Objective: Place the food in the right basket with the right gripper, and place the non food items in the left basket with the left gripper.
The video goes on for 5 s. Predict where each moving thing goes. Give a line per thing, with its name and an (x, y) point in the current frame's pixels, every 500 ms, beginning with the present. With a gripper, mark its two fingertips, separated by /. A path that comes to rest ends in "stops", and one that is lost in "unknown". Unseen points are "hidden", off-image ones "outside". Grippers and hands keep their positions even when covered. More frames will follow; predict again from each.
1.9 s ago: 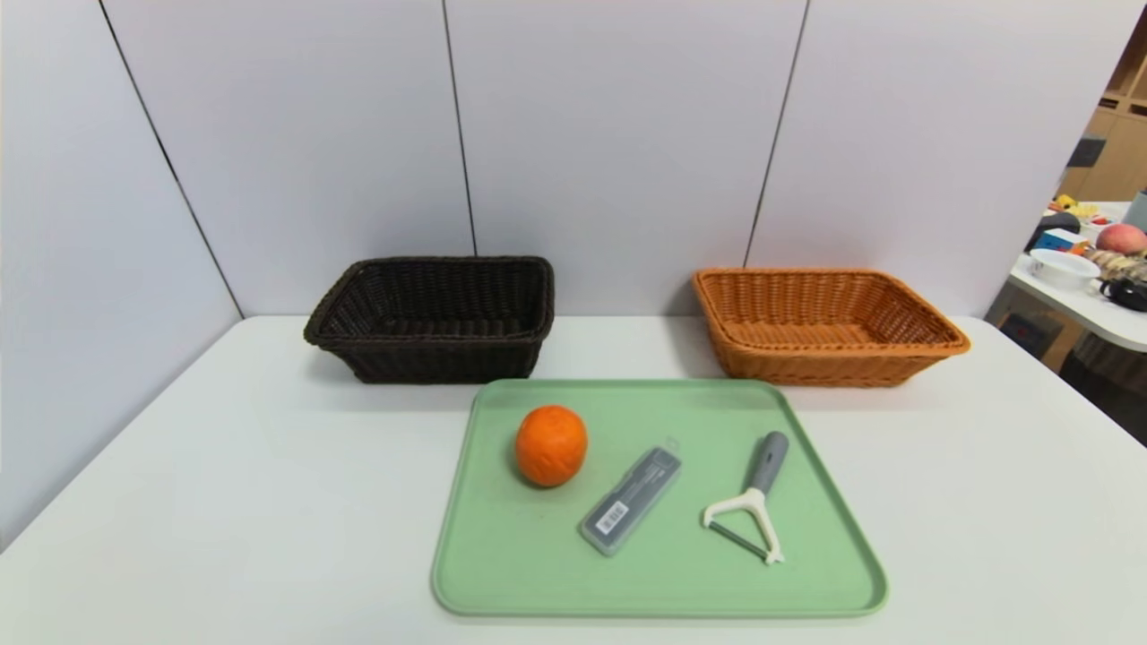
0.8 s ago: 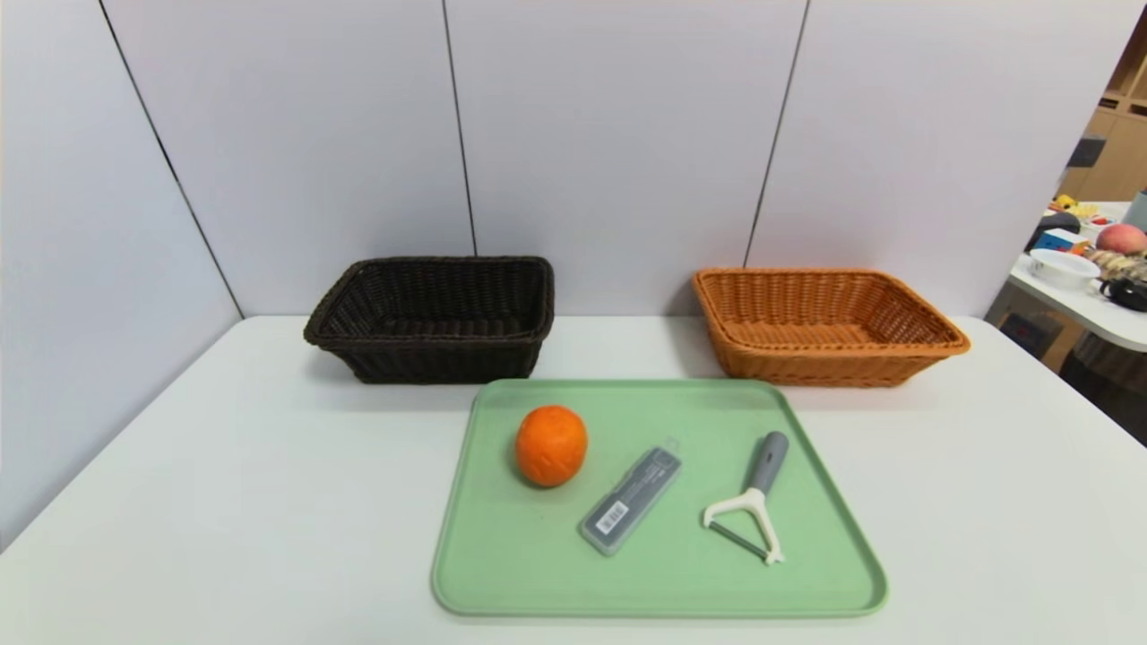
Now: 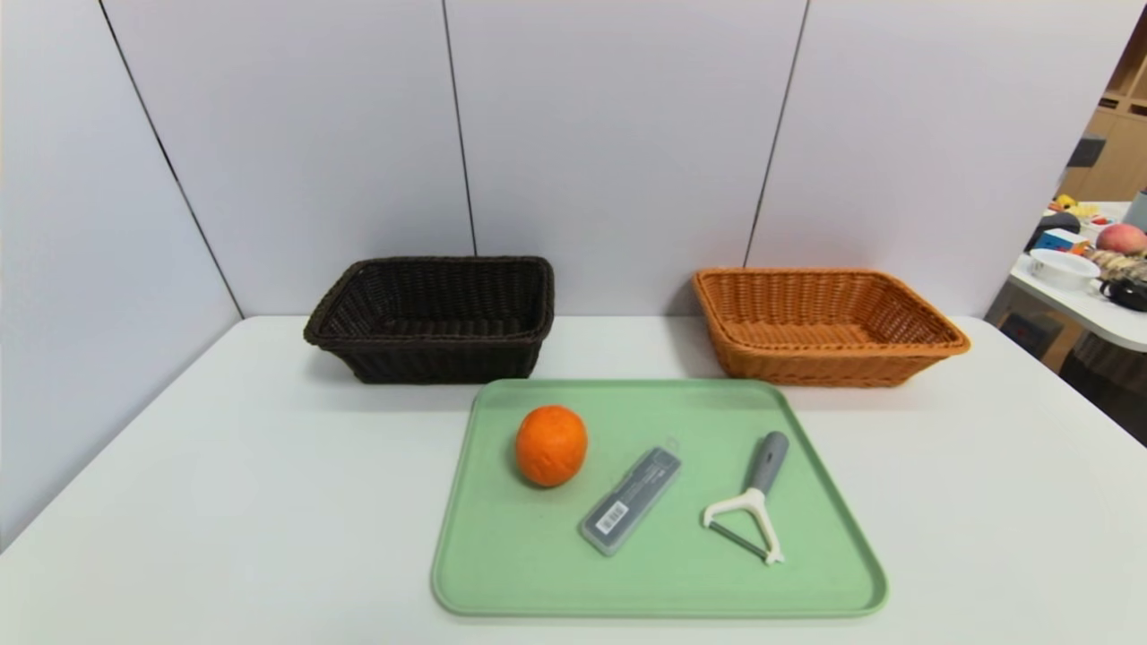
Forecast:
robot's left gripper: outside outside outside outside/(94, 421) outside/(103, 447) outside/(106, 476) outside/(92, 478) outside/(86, 482) outside/(79, 500) outside/(74, 510) outside/(78, 515)
robot's right gripper: outside outside outside outside (1038, 443)/(1139, 417) (881, 418)/(967, 382) (777, 419)/(858, 379) (706, 415)/(786, 374) (618, 433)/(700, 386) (558, 474)/(642, 416) (527, 477)/(609, 419)

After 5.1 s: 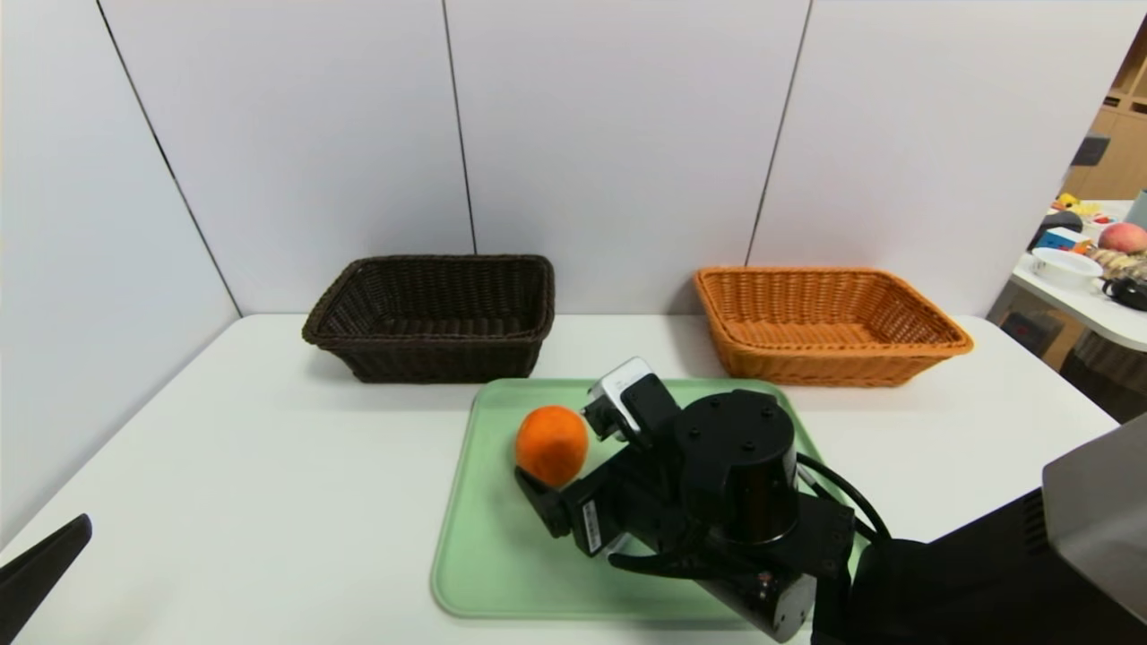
orange fruit: (552, 446) (551, 446) (549, 446) (554, 438) (556, 431) (598, 394) (657, 345) (716, 297) (782, 271) (835, 253) (835, 272)
robot's left gripper: outside/(79, 517) outside/(84, 527) outside/(92, 541) outside/(98, 550) outside/(101, 558) outside/(102, 563) stops
robot's right gripper: (524, 475)/(605, 418) (509, 480)/(586, 423) (516, 473)/(589, 418) (528, 460)/(587, 417) (533, 448)/(580, 413) (543, 432)/(594, 394) (615, 364)/(669, 330) (691, 312)/(745, 283) (764, 279)/(816, 256) (810, 258)/(862, 238) (822, 260)/(871, 247)

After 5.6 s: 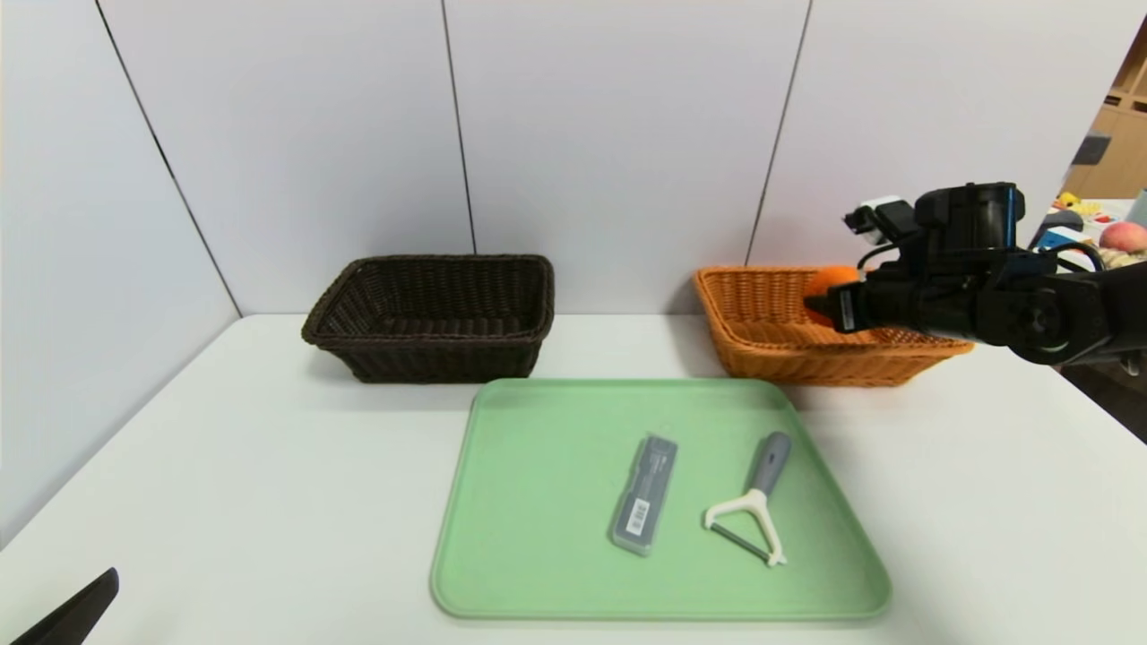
orange fruit: (835, 296) (832, 305) (828, 314) (829, 312) (824, 335) stops
robot's left gripper: outside/(106, 570) outside/(109, 575) outside/(110, 579) outside/(111, 579) outside/(112, 581) outside/(113, 583) outside/(114, 583) outside/(118, 587) outside/(120, 590) outside/(118, 597) outside/(115, 605)
robot's right gripper: (816, 302)/(862, 290) (812, 321)/(857, 309) (809, 319)/(855, 309) (810, 317)/(855, 306) (802, 318)/(862, 305) (805, 300)/(874, 284) (829, 259)/(913, 237) (901, 291)/(1005, 278) (911, 337)/(1031, 340) (871, 361)/(994, 380) (813, 370)/(938, 404)

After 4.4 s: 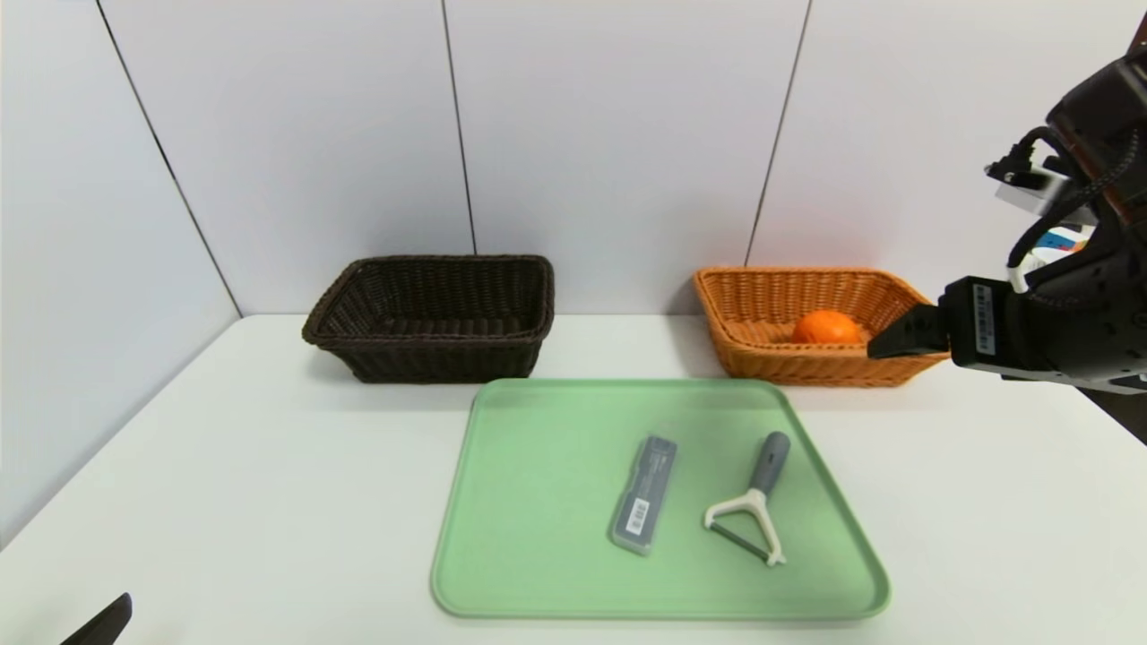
robot's left gripper: outside/(120, 596) outside/(116, 605) outside/(113, 605) outside/(111, 606) outside/(108, 611) outside/(103, 623) stops
robot's right gripper: (881, 355)/(1004, 370) (828, 371)/(954, 401) (761, 371)/(877, 411) (737, 383)/(844, 428) (743, 427)/(856, 476) (732, 445)/(844, 491) (714, 449)/(818, 491) (714, 457)/(813, 497) (709, 462)/(806, 501) (712, 469)/(808, 507) (716, 472)/(811, 509)

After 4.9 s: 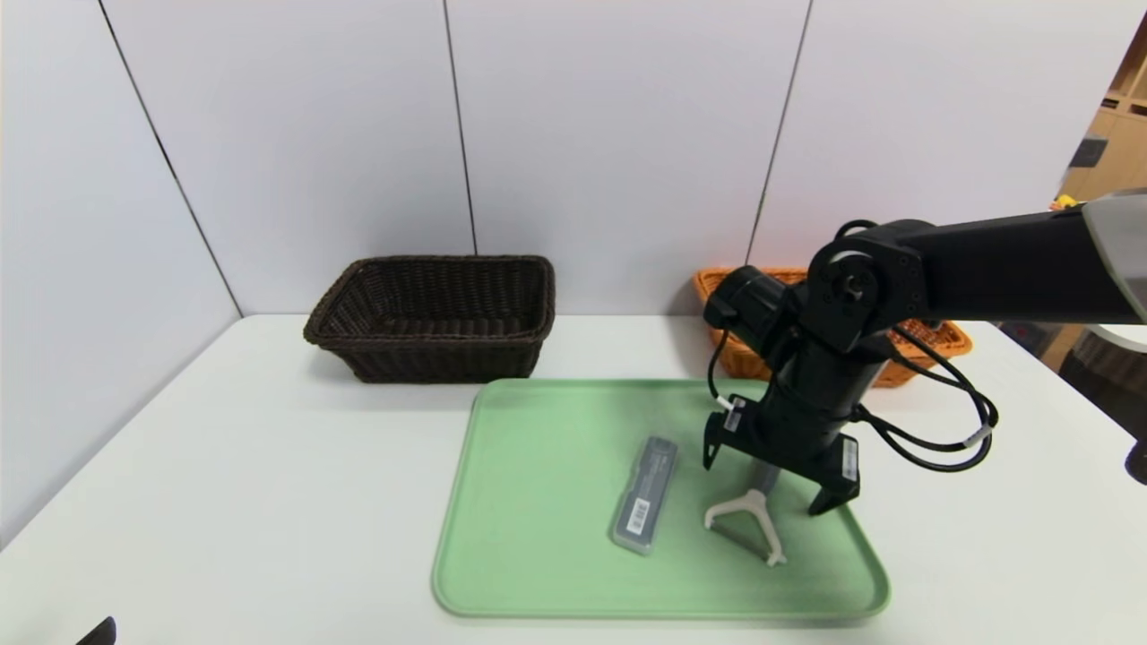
grey and white peeler: (754, 498) (755, 498) (765, 500) (764, 497) (775, 427) (790, 349) (750, 288) (699, 255) (652, 228) (597, 222) (554, 228)
robot's left gripper: outside/(102, 620) outside/(103, 620) outside/(103, 619) outside/(103, 619) outside/(105, 619) outside/(104, 618) outside/(103, 617) outside/(104, 620) outside/(108, 626) outside/(112, 630) outside
robot's right gripper: (715, 471)/(811, 509) (731, 478)/(802, 506) (759, 489)/(771, 493) (760, 485)/(772, 490) (772, 414)/(785, 418) (786, 339)/(799, 342) (750, 281)/(761, 282) (697, 249)/(709, 249) (652, 225)/(663, 224) (594, 218)/(604, 217) (545, 226)/(555, 223)

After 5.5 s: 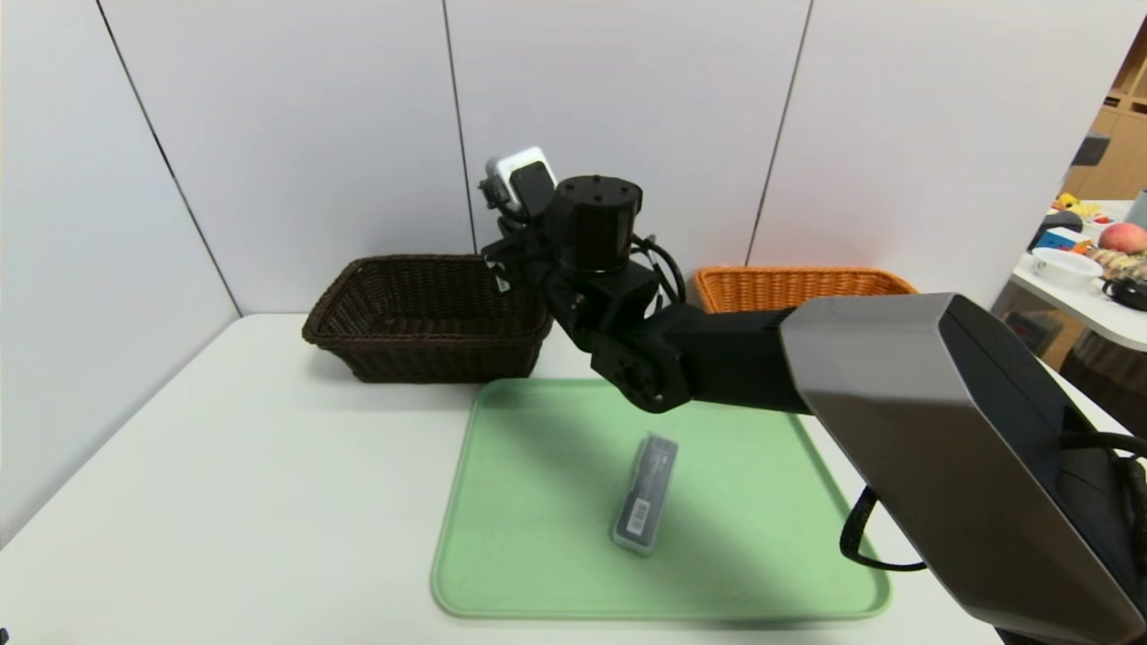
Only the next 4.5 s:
grey and white peeler: (509, 235) (485, 248) (461, 260) (440, 273) (450, 287) (460, 305) hidden (475, 333) stops
robot's right gripper: (510, 217)/(520, 213) (446, 230)/(456, 224) (430, 245)/(441, 240) (447, 257)/(458, 252) (467, 278)/(477, 273) (465, 285)/(482, 276) (451, 291)/(502, 263) (460, 255)/(526, 220) (495, 215)/(569, 178) (580, 244)/(654, 204)

